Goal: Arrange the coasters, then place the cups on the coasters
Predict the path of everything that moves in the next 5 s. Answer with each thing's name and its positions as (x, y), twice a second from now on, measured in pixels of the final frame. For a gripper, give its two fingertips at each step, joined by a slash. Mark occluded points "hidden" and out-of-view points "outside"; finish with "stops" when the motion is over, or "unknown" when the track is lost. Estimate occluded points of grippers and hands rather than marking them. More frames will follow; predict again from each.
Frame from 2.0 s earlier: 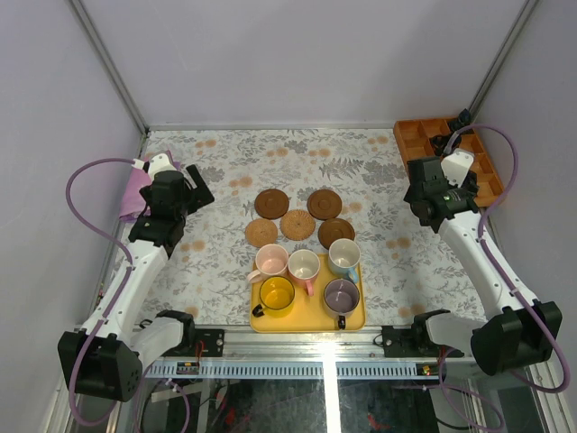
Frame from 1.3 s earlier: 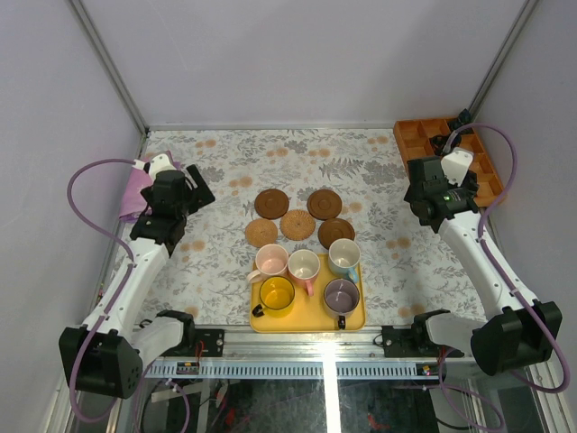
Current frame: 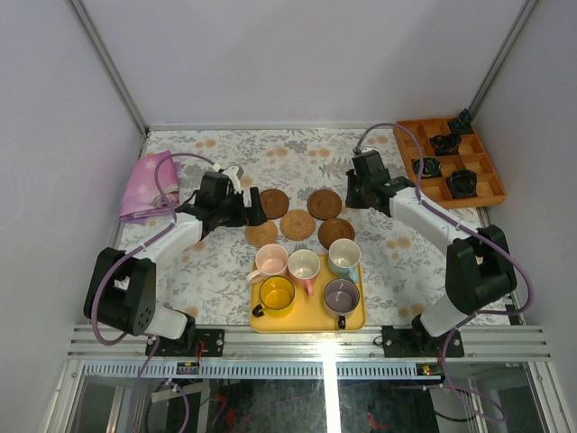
dark wooden coaster: (325, 204) (325, 204) (325, 204) (330, 203) (350, 196) (364, 198) (370, 198) stops
dark wooden coaster: (336, 234) (336, 234) (336, 234) (336, 234) (336, 234) (336, 234) (336, 234) (336, 234) (336, 234) (331, 232) (317, 226)
light woven coaster: (261, 233) (261, 233) (261, 233) (261, 233) (261, 233) (252, 226) (229, 209) stops
light woven coaster: (298, 225) (298, 225) (297, 224) (298, 214) (316, 195) (330, 195) (334, 198) stops
robot's left gripper: (240, 219)/(266, 218) (243, 214)/(269, 213) (247, 218)/(272, 215) (255, 226)/(278, 223) (256, 231)/(279, 227) (243, 224)/(268, 217) (222, 211)/(247, 201) (221, 192)/(246, 181) (228, 194)/(252, 183) (229, 198)/(252, 187) (228, 200)/(252, 189)
robot's right gripper: (347, 201)/(351, 202) (307, 207)/(310, 207) (293, 225)/(296, 224) (292, 220)/(296, 219) (313, 199)/(317, 199) (330, 197)/(334, 197) (334, 199)/(338, 199) (336, 187)/(340, 187) (348, 218)/(348, 218) (332, 228)/(332, 228) (317, 225)/(318, 225)

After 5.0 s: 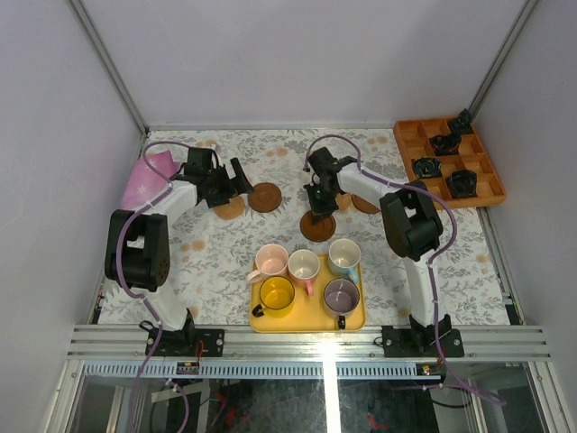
dark wooden coaster: (317, 226) (300, 207) (299, 204) (300, 197) stops
robot's right gripper: (314, 223)/(314, 223) (298, 205)/(298, 205) (297, 201)/(297, 201) (298, 192)/(299, 192) (300, 189)/(302, 189) (325, 167)/(328, 167) (361, 191)/(362, 192) (371, 190)/(373, 191) (370, 198)/(371, 198) (375, 196)/(375, 196) (376, 192)/(377, 193)

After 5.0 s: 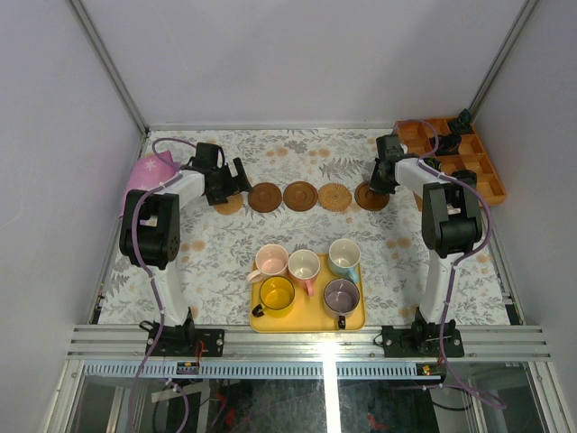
robot's left gripper: (226, 200)/(249, 189) (225, 200)/(249, 189) (227, 189)/(251, 179) (229, 186)/(252, 175) (230, 189)/(253, 178) (231, 189)/(254, 179) (231, 189)/(254, 179) (231, 189)/(254, 179) (231, 188)/(253, 178) (229, 179)/(252, 173) (240, 185)/(265, 187)
robot's right gripper: (376, 192)/(377, 193) (378, 188)/(379, 189) (359, 176)/(359, 176) (332, 185)/(332, 185) (329, 194)/(329, 194) (331, 195)/(331, 195) (333, 194)/(333, 194) (332, 195)/(333, 195) (328, 176)/(342, 176) (345, 172)/(375, 171) (351, 208)/(381, 205)

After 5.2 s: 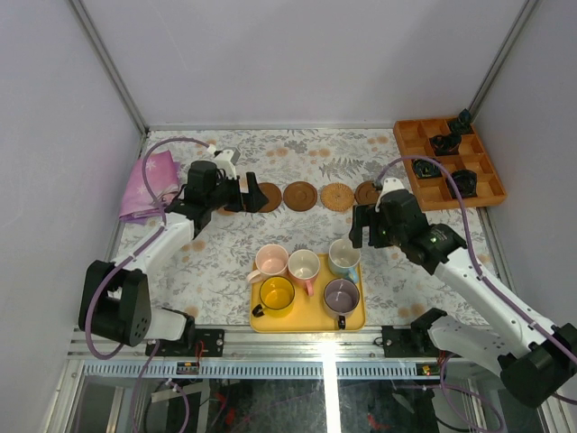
light blue cup: (344, 257) (344, 257) (344, 257) (345, 257) (347, 255) (349, 245) (360, 210) (379, 191) (382, 186) (377, 180) (377, 181)
robot's left gripper: (243, 196)/(268, 199) (241, 203)/(267, 207) (241, 203)/(267, 206) (241, 204)/(267, 207) (239, 203)/(266, 207) (239, 203)/(265, 206) (237, 204)/(264, 207) (238, 207)/(265, 208) (237, 200)/(264, 200) stops
robot's right gripper: (350, 235)/(378, 231) (342, 266)/(370, 260) (343, 274)/(369, 269) (344, 274)/(366, 271) (348, 273)/(356, 272) (353, 271)/(356, 270) (360, 231)/(363, 230) (382, 204)/(386, 204) (380, 203)/(383, 203) stops

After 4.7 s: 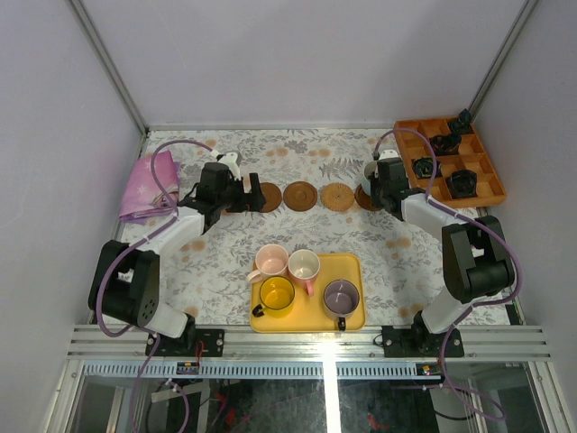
purple cup with black handle: (341, 300) (341, 300) (341, 300) (341, 300) (341, 300) (341, 300) (341, 300) (343, 298) (339, 282) (339, 277) (340, 277)
robot's right gripper: (375, 197)/(379, 197) (376, 200)/(379, 200) (376, 201)/(379, 201) (373, 200)/(383, 200) (365, 199)/(393, 200) (348, 222)/(379, 218) (341, 281)/(369, 274) (354, 289)/(360, 287) (355, 273)/(357, 272) (343, 262)/(369, 252) (337, 256)/(370, 250)

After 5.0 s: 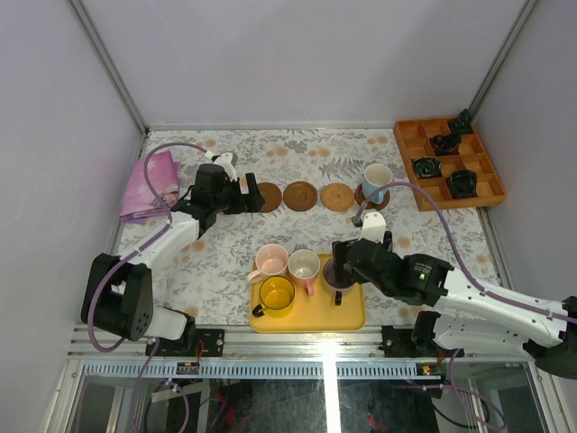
purple cup with black handle: (340, 277) (340, 277) (340, 277) (341, 277) (342, 276) (347, 259) (353, 228) (345, 192) (341, 186) stops
robot's right gripper: (334, 265)/(366, 258) (327, 296)/(358, 288) (329, 301)/(361, 296) (342, 299)/(361, 298) (342, 296)/(352, 295) (345, 292)/(349, 291) (357, 248)/(362, 247) (347, 210)/(351, 209) (342, 202)/(346, 202) stops

